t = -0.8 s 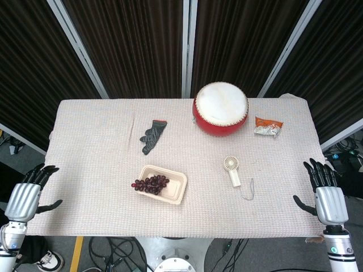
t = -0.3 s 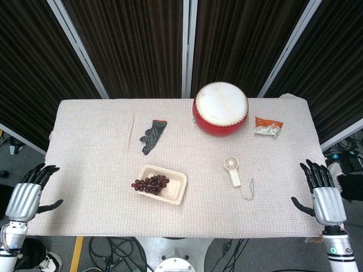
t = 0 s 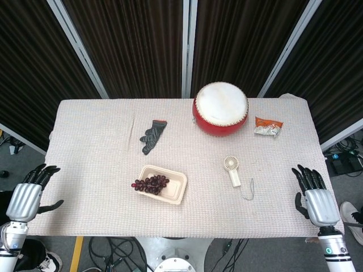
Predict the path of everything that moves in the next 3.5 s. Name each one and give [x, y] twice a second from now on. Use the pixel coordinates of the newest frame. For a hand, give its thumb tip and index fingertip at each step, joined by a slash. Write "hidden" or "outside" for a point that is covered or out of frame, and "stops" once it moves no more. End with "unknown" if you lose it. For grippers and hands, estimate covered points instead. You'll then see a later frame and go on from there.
left robot hand: [64, 201]/[60, 168] [62, 203]/[59, 171] [58, 203]/[55, 171] [55, 203]/[51, 171] [54, 203]/[50, 171] [55, 203]/[51, 171] [57, 203]/[54, 171] [60, 202]/[58, 169]
right robot hand: [299, 193]/[292, 169] [284, 192]/[274, 173] [264, 189]/[253, 172] [247, 187]/[236, 171] [245, 188]/[234, 171] [246, 186]/[235, 169] [273, 180]/[264, 162] [302, 194]/[305, 164]

